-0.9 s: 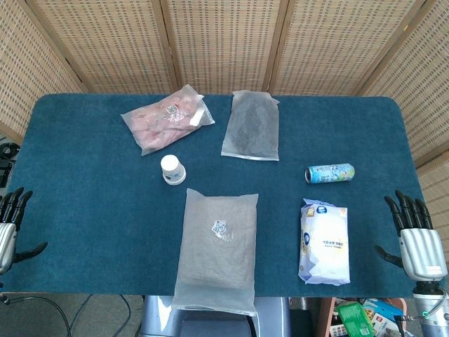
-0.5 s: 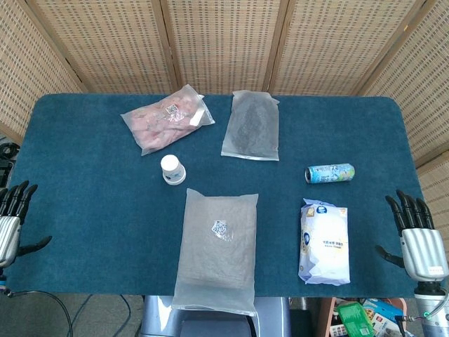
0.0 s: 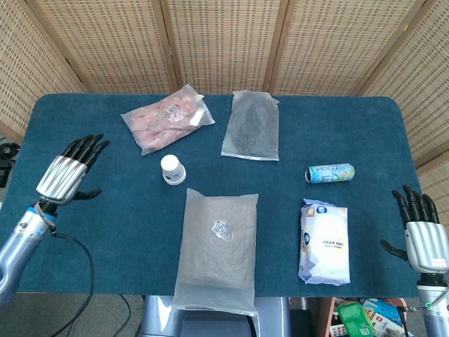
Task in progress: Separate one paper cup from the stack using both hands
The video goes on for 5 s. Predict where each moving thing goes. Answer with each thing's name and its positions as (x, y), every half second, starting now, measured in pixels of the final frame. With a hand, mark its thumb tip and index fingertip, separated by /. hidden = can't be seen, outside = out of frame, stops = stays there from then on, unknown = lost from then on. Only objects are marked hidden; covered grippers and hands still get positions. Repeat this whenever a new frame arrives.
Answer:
white paper cup with blue print: (173, 169) (173, 169) (173, 169) (173, 169) (172, 168) (179, 171) (193, 182) (212, 188) (222, 192) (234, 194) (235, 195)
stack of white paper cups: (174, 171) (174, 171) (174, 171) (174, 171) (174, 170) (183, 174) (198, 184) (218, 190) (229, 194) (239, 197) (240, 198)
left robot hand: (101, 190)/(109, 142) (154, 180)/(170, 140) (162, 179)/(175, 149) (169, 178)/(177, 155) (169, 176)/(172, 153) (172, 178)/(172, 154) (184, 188)/(184, 164) (204, 192)/(205, 170) (214, 194)/(216, 173) (226, 197)/(229, 175) (227, 198)/(230, 176)
right robot hand: (381, 241)/(392, 190) (388, 239)/(401, 189) (391, 239)/(403, 190) (392, 239)/(405, 190) (391, 239)/(404, 190) (383, 236)/(394, 187) (365, 224)/(369, 180) (337, 208)/(333, 180) (297, 209)/(285, 192) (266, 213)/(252, 198) (260, 212)/(249, 200)

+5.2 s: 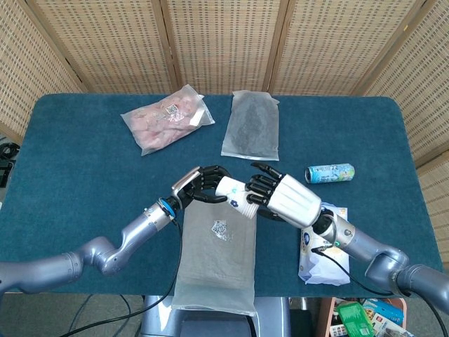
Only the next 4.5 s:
white paper cup with blue print: (235, 195) (235, 196) (236, 197) (236, 197) (236, 196) (235, 195) (226, 190) (204, 177) (165, 167) (128, 164)
stack of white paper cups: (241, 198) (241, 199) (241, 199) (241, 199) (242, 198) (243, 198) (248, 198) (261, 197) (293, 184) hidden
left robot hand: (227, 198)/(230, 176) (228, 199)/(230, 177) (228, 199)/(231, 178) (228, 199)/(231, 178) (229, 199)/(232, 178) (228, 199)/(231, 178) (218, 193)/(220, 173) (196, 181)/(196, 162) (159, 172)/(158, 151) (124, 172)/(126, 149)
right robot hand: (257, 211)/(248, 200) (255, 211)/(243, 200) (255, 210)/(242, 199) (255, 209)/(242, 199) (255, 208)/(243, 198) (257, 207)/(244, 198) (263, 206)/(251, 197) (278, 205)/(265, 195) (303, 198)/(287, 184) (311, 195)/(298, 180)

